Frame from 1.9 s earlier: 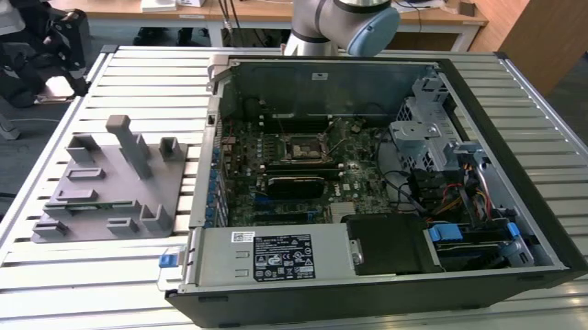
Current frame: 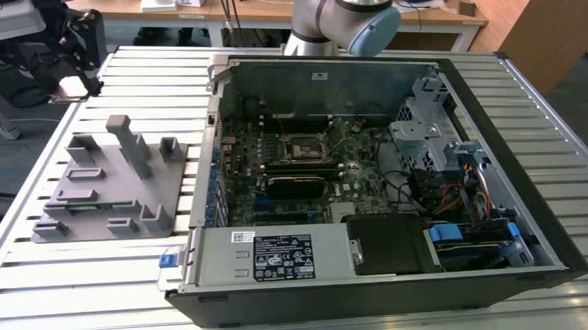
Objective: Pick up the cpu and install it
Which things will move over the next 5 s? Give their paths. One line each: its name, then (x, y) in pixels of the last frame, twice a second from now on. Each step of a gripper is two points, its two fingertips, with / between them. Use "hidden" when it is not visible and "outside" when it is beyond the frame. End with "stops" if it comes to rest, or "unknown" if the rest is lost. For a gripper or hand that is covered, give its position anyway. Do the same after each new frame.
silver square CPU: (72, 90) (75, 90) (78, 89) (81, 89) (84, 89) (91, 89) (99, 89) (109, 89) (120, 89) (131, 89) (146, 89)
gripper: (99, 98)/(63, 97) (102, 98)/(67, 97) (103, 98)/(68, 97) (105, 98)/(70, 97) (110, 98)/(75, 97) (118, 98)/(83, 97) (126, 97)/(91, 97) (136, 97)/(101, 97) (145, 97)/(111, 97) (156, 97)/(121, 97) (170, 97)/(136, 97)

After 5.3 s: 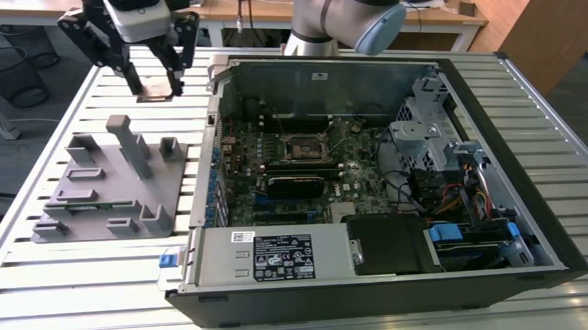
silver square CPU: (155, 89) (176, 89) (195, 89) (212, 89) (229, 89) (246, 89) (260, 89) (269, 89) (278, 89) (288, 90) (295, 90)
gripper: (180, 97)/(146, 97) (197, 97)/(163, 97) (214, 98)/(181, 97) (230, 98)/(197, 97) (246, 98)/(213, 97) (262, 98)/(230, 97) (279, 98)/(247, 97) (293, 98)/(262, 98) (303, 98)/(272, 98) (309, 98)/(278, 98) (310, 98)/(279, 98)

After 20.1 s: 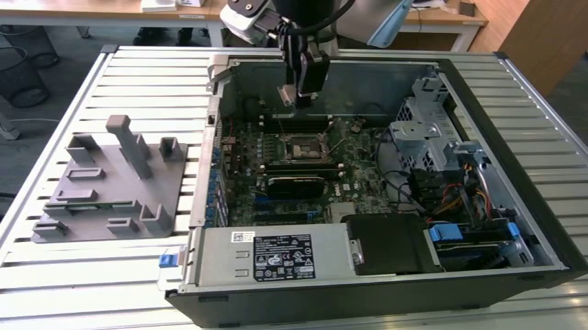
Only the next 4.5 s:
silver square CPU: (295, 94) (295, 96) (295, 97) (295, 98) (295, 99) (295, 100) (296, 101) (296, 102) (297, 104) (299, 107)
gripper: (301, 111)/(293, 92) (301, 112)/(293, 93) (301, 114)/(293, 95) (301, 115)/(293, 96) (300, 116)/(292, 97) (300, 117)/(292, 98) (300, 118)/(293, 99) (299, 119)/(293, 100) (300, 120)/(294, 101) (302, 123)/(297, 105)

